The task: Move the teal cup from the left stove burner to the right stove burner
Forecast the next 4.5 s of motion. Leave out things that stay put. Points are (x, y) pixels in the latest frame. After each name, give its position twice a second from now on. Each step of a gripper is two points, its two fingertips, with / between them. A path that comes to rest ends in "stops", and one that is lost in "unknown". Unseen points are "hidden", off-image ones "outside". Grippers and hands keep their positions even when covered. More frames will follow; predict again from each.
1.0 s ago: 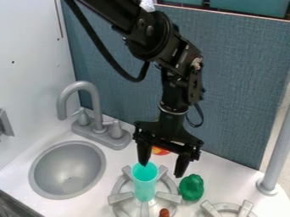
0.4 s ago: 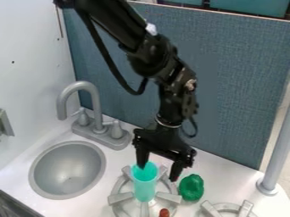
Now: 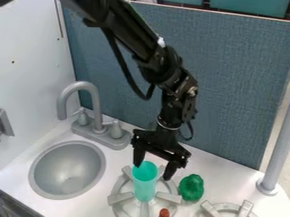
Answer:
teal plastic cup: (145, 181) (145, 181) (145, 181) (143, 167) (179, 171) (225, 195) (227, 208) (232, 215) (231, 215) (229, 215)
black robot gripper: (137, 167)/(166, 180) (139, 172)/(167, 184) (145, 180)/(160, 188) (151, 170)/(157, 174) (189, 177)/(193, 179) (235, 203)/(239, 206) (237, 213)/(242, 214) (241, 215)/(245, 215) (233, 215)/(249, 215) (225, 215)/(253, 215)

